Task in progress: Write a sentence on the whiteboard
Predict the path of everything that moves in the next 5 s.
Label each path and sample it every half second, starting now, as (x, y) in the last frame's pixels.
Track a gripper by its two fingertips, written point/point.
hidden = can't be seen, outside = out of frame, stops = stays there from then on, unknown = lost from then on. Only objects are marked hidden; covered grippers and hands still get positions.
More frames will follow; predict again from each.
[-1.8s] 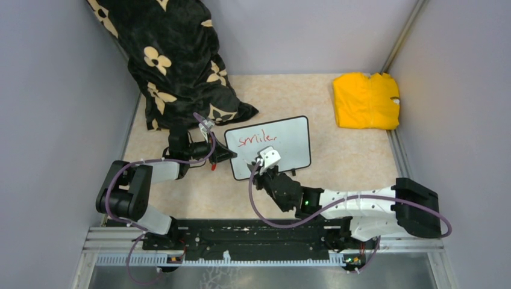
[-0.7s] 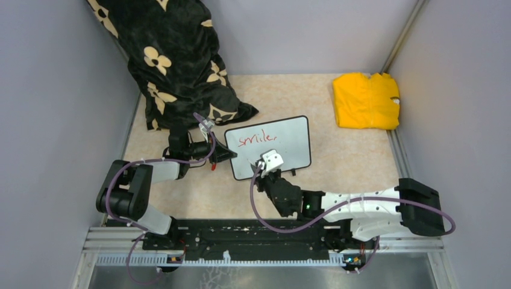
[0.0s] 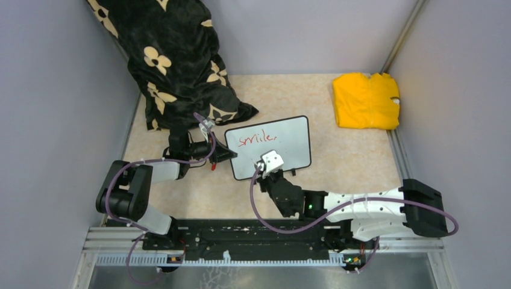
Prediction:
red marker pen: (259, 170) (259, 170) (258, 171) (258, 170) (260, 169) (256, 166) (253, 165) (252, 165) (251, 164) stops

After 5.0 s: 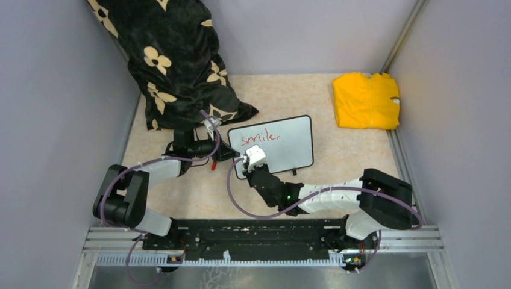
red marker pen: (247, 164) (248, 164) (252, 166) (252, 167) (256, 165) (261, 159) (261, 160) (261, 162) stops
robot's right gripper: (247, 163)/(249, 162) (249, 164)/(251, 163) (253, 166)/(255, 165) (250, 168)/(252, 167) (252, 163)/(254, 162) (257, 156)/(260, 155) (255, 157)/(258, 156) (256, 158)/(258, 157) (257, 164)/(259, 163) (262, 165)/(264, 164) (257, 163)/(259, 162)

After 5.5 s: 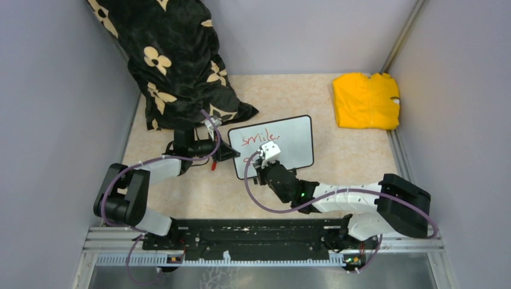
robot's right gripper: (255, 163)/(257, 161) (256, 162)/(258, 161) (259, 159)/(261, 158) (264, 157)/(266, 156) stops

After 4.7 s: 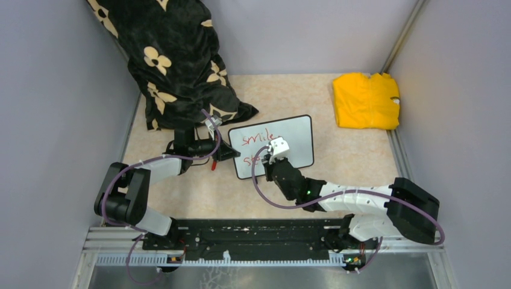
red marker pen: (266, 160) (266, 160) (270, 160) (272, 160) (271, 160) (271, 161) (274, 163) (276, 159) (276, 158) (275, 161) (273, 166)

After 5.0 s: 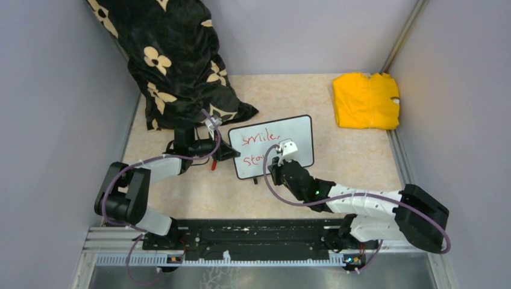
red marker pen: (273, 167) (271, 169) (286, 161) (284, 158) (282, 157) (282, 158) (282, 160) (283, 165) (286, 165) (285, 161) (283, 160)
robot's right gripper: (270, 166)/(272, 165) (267, 169)/(269, 168) (281, 155)/(284, 155) (281, 153)/(283, 152) (280, 154)/(282, 153) (280, 155)/(282, 154) (279, 158)/(281, 158) (280, 164)/(282, 163) (282, 163)/(284, 162) (282, 157)/(284, 157) (279, 157)/(282, 157)

